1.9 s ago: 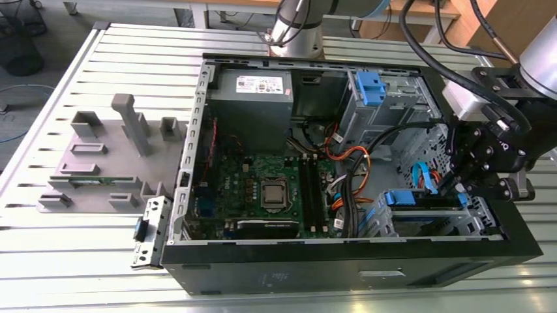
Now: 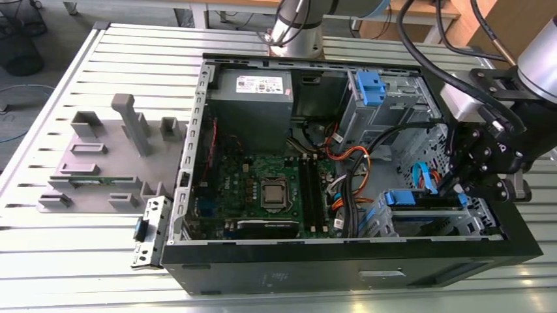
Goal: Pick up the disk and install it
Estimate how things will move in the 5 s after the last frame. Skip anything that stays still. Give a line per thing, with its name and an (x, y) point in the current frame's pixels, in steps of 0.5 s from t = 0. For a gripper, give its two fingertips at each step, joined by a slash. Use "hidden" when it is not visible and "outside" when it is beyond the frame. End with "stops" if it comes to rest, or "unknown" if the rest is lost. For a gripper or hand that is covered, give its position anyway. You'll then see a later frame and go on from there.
gripper: (444, 188)/(446, 192) (444, 189)/(446, 193) (443, 189)/(445, 193) (443, 190)/(445, 193) (443, 189)/(445, 194) (442, 187)/(446, 196) (444, 185)/(449, 194) (448, 181)/(453, 190) (450, 178)/(454, 187) (447, 170)/(450, 179) (447, 169)/(450, 178)

